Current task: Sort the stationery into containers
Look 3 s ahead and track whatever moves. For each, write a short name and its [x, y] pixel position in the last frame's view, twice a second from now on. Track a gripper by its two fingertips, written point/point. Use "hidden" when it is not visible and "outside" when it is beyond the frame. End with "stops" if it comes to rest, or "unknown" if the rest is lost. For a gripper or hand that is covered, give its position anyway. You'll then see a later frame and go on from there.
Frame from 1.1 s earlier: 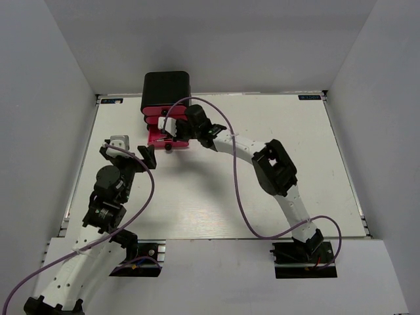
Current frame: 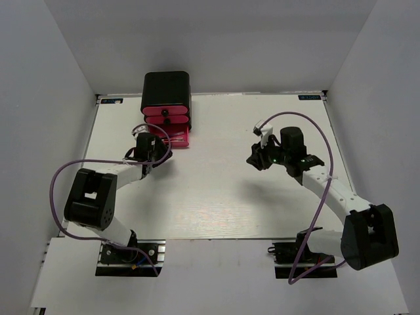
pink bottom drawer: [168, 136] [168, 136] [168, 135] [169, 132] [169, 128] [171, 124] [173, 123]
robot's left gripper: [163, 157]/[171, 152] [166, 151]/[172, 146] [166, 147]/[170, 143] [165, 142]/[170, 138] [167, 136]/[171, 132] [167, 132]/[172, 127] [165, 139]/[171, 131]

